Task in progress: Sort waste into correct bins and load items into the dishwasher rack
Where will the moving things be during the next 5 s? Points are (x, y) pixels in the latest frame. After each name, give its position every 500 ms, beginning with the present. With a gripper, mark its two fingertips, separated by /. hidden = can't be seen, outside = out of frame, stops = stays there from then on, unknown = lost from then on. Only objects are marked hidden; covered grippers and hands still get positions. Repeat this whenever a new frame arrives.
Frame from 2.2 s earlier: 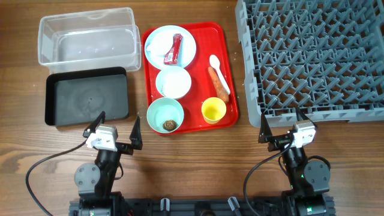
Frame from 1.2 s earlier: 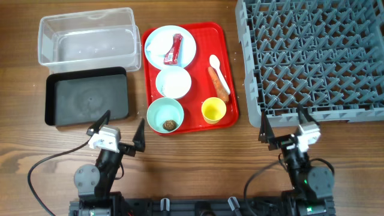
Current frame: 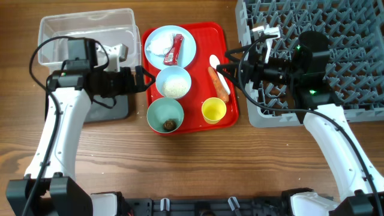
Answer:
red wrapper: (173, 50) (173, 50) (173, 51) (168, 43) (116, 52) (104, 55) stops
crumpled white napkin: (160, 44) (160, 44) hidden hidden (100, 50) (101, 49) stops
light blue bowl: (173, 82) (173, 82) (173, 82) (173, 82) (173, 82) (173, 82) (173, 82) (174, 84) (169, 78) (123, 85) (85, 91)
white rice: (175, 87) (175, 87) (175, 87) (175, 87) (175, 87) (175, 87) (175, 87) (176, 89) (170, 84) (121, 90) (81, 98)
robot's left gripper: (131, 84)/(154, 80) (138, 18)/(170, 18) (162, 46)/(186, 52) (174, 48)/(174, 48) (90, 32)/(105, 29) (99, 27)/(128, 21) (172, 79)/(195, 82) (190, 91)/(201, 93) (196, 82)/(196, 82) (111, 72)/(111, 72) (90, 83)/(90, 83)
robot's right gripper: (218, 68)/(225, 54) (250, 62)/(282, 56) (250, 71)/(282, 66) (250, 73)/(281, 68) (249, 69)/(281, 64) (249, 67)/(281, 62) (244, 66)/(274, 63) (244, 67)/(274, 64) (244, 67)/(274, 64) (244, 66)/(274, 63) (243, 71)/(272, 69)

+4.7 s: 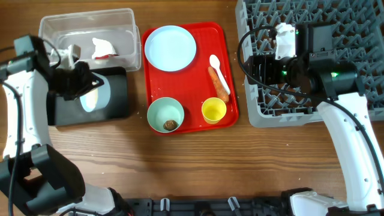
light blue bowl: (95, 92) (79, 90) (69, 87) (60, 83) (85, 67) (120, 55) (159, 73) (182, 82) stops
white rice: (91, 98) (75, 98) (71, 102) (69, 108) stops
green bowl: (165, 115) (165, 115) (165, 115) (165, 115) (165, 115) (165, 115) (165, 115) (168, 115) (161, 108) (149, 103) (156, 108)
robot's left gripper: (105, 81)/(105, 81) (80, 81)/(80, 81) (64, 85)/(64, 85) (49, 78)/(49, 78) (49, 78)/(49, 78) (149, 47)/(149, 47) (197, 84)/(200, 85) (175, 97)/(190, 98) (190, 120)/(190, 120) (127, 80)/(127, 80) (116, 74)/(116, 74)
robot's right gripper: (244, 67)/(274, 63) (242, 73)/(271, 71) (242, 75)/(271, 73) (242, 75)/(272, 74) (242, 75)/(272, 75) (242, 74)/(271, 73) (242, 74)/(270, 74) (241, 75)/(270, 74) (241, 74)/(270, 73) stops

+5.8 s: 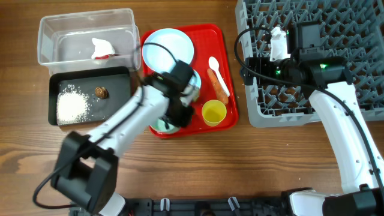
yellow cup: (214, 113) (223, 110) (217, 121) (217, 111) (208, 91) (199, 71) (203, 55) (241, 55) (271, 81) (282, 97) (277, 95)
robot's left gripper: (182, 121)/(182, 122) (193, 100)/(212, 109) (194, 99)/(213, 108) (192, 96)/(212, 104) (206, 108)/(206, 108) (186, 53)/(186, 53) (188, 57)/(187, 58) (186, 56)/(188, 57) (159, 67)/(169, 65) (157, 68)/(169, 65) (158, 67)/(177, 65)
robot's right gripper: (241, 71)/(270, 71) (241, 70)/(270, 70) (241, 70)/(270, 70) (241, 70)/(270, 70) (241, 71)/(270, 70) (208, 64)/(217, 48) (200, 69)/(202, 57) (253, 53)/(259, 51) (291, 87)/(310, 92) (270, 92)/(292, 95) (274, 65)/(303, 68)

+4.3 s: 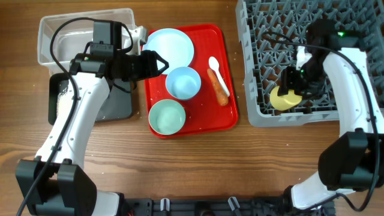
yellow cup: (285, 98) (277, 95) stops
carrot: (218, 88) (218, 88) (218, 88) (215, 89) (211, 90) (141, 85) (108, 96) (105, 97) stops
robot's left gripper: (158, 67)/(168, 65) (156, 68)/(169, 66) (197, 71)/(216, 73) (209, 91)/(229, 94) (212, 98)/(218, 99) (139, 79)/(147, 78) (97, 102)/(105, 99) (100, 107)/(122, 90) (159, 79)/(187, 82) (127, 83)/(154, 78) (107, 85)/(135, 75)
robot's right gripper: (280, 94)/(299, 97) (269, 89)/(293, 92) (274, 63)/(304, 67) (273, 64)/(304, 68) (273, 64)/(304, 68) (273, 65)/(305, 68) (273, 66)/(305, 69) (273, 66)/(305, 70) (254, 56)/(283, 59) (187, 69)/(209, 68) (198, 88)/(198, 88)

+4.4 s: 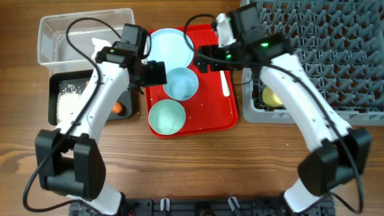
light blue bowl: (181, 84) hidden hidden hidden hidden hidden hidden (263, 26) stops
green bowl: (167, 117) (167, 117) (167, 117) (167, 117) (167, 117) (167, 117) (167, 117) (167, 117) (165, 117) (214, 89) (275, 53)
robot's left gripper: (139, 82)/(166, 79) (107, 85)/(135, 75) stops
robot's right gripper: (195, 61)/(220, 58) (197, 89)/(198, 89) (273, 20)/(273, 20) outside (292, 4)/(292, 3) (270, 30)/(289, 14) (265, 32)/(288, 16) (239, 34)/(268, 20) (166, 119)/(188, 115) (186, 115)/(186, 115) (257, 52)/(257, 52)

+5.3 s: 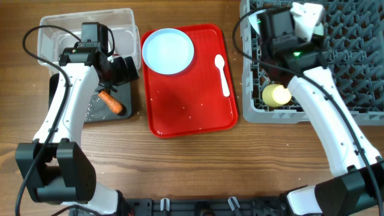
green bowl: (312, 31) (303, 38) (294, 45) (284, 52) (270, 66) hidden hidden (265, 67) stops
light blue plate: (168, 51) (168, 51) (168, 51) (168, 51) (168, 51) (168, 51) (168, 52) (169, 52) (212, 39) (284, 17) (329, 32)
robot's right gripper: (318, 40)/(318, 40) (301, 52)/(301, 52) (293, 47)/(293, 46) (291, 50)/(291, 50) (266, 69)/(286, 55) (185, 48)/(212, 34) (177, 31)/(205, 25) (185, 62)/(195, 63) (195, 69)/(195, 69) (326, 8)/(326, 8) (368, 17)/(369, 17)

